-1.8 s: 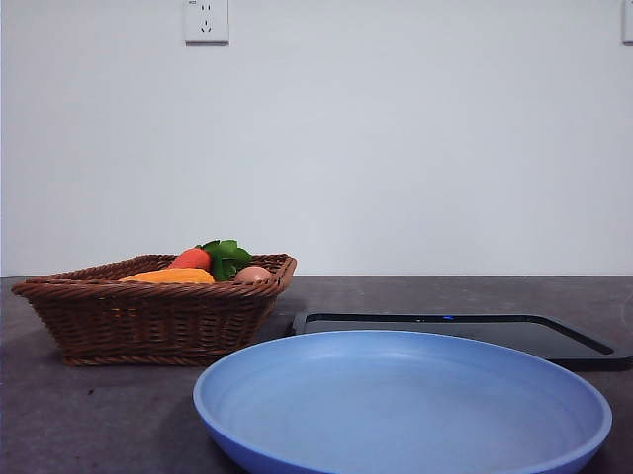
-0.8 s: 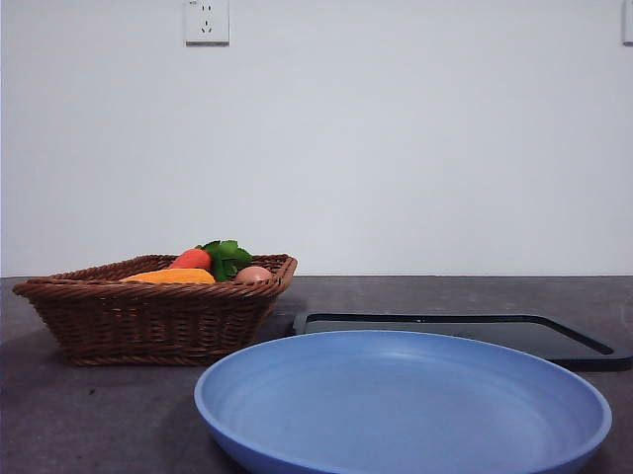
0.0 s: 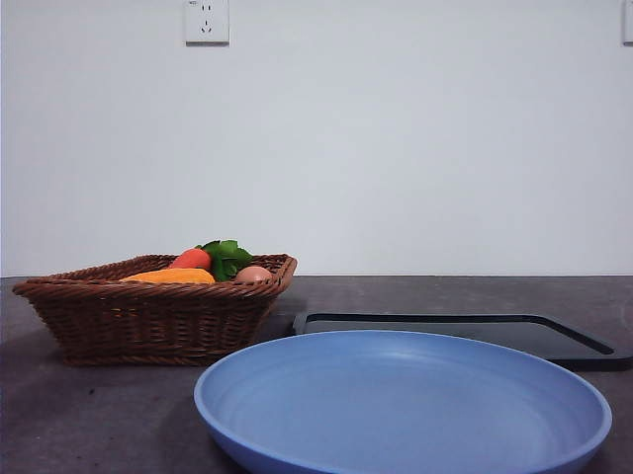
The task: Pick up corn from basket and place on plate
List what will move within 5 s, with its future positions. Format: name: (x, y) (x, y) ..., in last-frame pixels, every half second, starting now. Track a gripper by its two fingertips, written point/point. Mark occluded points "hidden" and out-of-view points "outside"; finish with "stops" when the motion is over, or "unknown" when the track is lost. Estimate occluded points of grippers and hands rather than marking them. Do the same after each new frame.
blue plate: (403, 410) (403, 410) (403, 410) (407, 406) (430, 257) (448, 161) (451, 138) (447, 172) (402, 228) (375, 248) (389, 243)
orange-yellow corn cob: (166, 285) (166, 285) (166, 285) (166, 285) (166, 285) (166, 285) (165, 286) (165, 243) (230, 159) (333, 161) (368, 218)
left gripper: outside outside outside outside (50, 153)/(122, 125) (104, 227)/(165, 229) (133, 284)/(182, 298) (140, 248)/(183, 260) (205, 166)/(257, 166) (301, 169)/(367, 165) (331, 225)/(407, 216)
right gripper: outside (548, 210)/(599, 255) (504, 367)/(551, 386) (526, 383)/(538, 390) (567, 233)/(581, 246) (581, 146)/(597, 162) (578, 127)/(595, 144) (574, 149)/(589, 164) (524, 208)/(536, 218) (488, 242)/(497, 248) (499, 236)/(508, 241)

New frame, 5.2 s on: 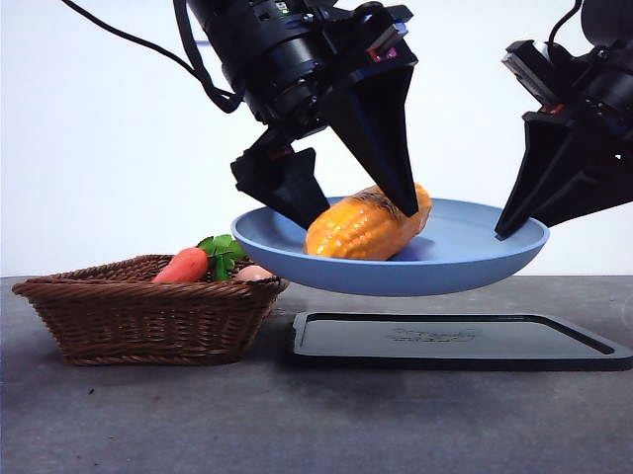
blue plate: (390, 246) (390, 234) (402, 237) (427, 239) (430, 291) (429, 318) stops
orange-yellow corn cob: (368, 225) (396, 213) (442, 225) (457, 231) (456, 285) (455, 310) stops
left gripper: (328, 232)/(411, 214) (344, 183)/(421, 141) (355, 130)/(429, 73) (355, 103)/(429, 39) (353, 100)/(426, 35) (351, 101)/(424, 36) (348, 103)/(422, 37) (345, 104)/(420, 38) (351, 94)/(391, 58) (360, 83)/(373, 74) (374, 77)/(383, 71)
right gripper: (500, 237)/(508, 242) (499, 234)/(508, 239) (508, 233)/(518, 238) (521, 236)/(529, 241) (519, 287)/(528, 292) (518, 315)/(527, 320) (535, 258)/(552, 270) (562, 163)/(594, 184) (599, 43)/(623, 67) (612, 11)/(620, 20) (613, 9)/(619, 16)

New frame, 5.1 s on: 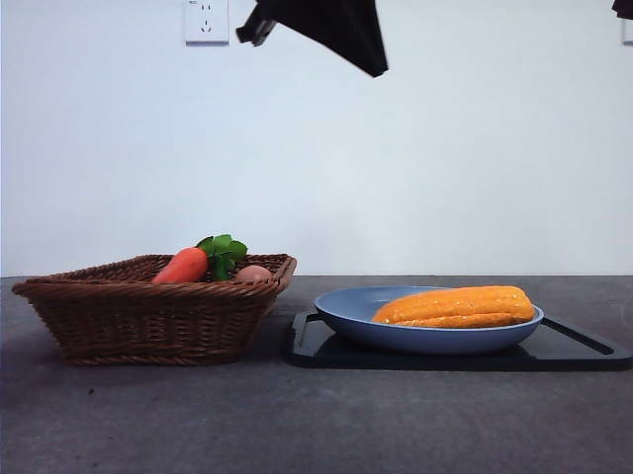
left gripper: (376, 76)/(385, 70) (400, 53)/(408, 47) outside outside outside outside outside outside outside outside outside

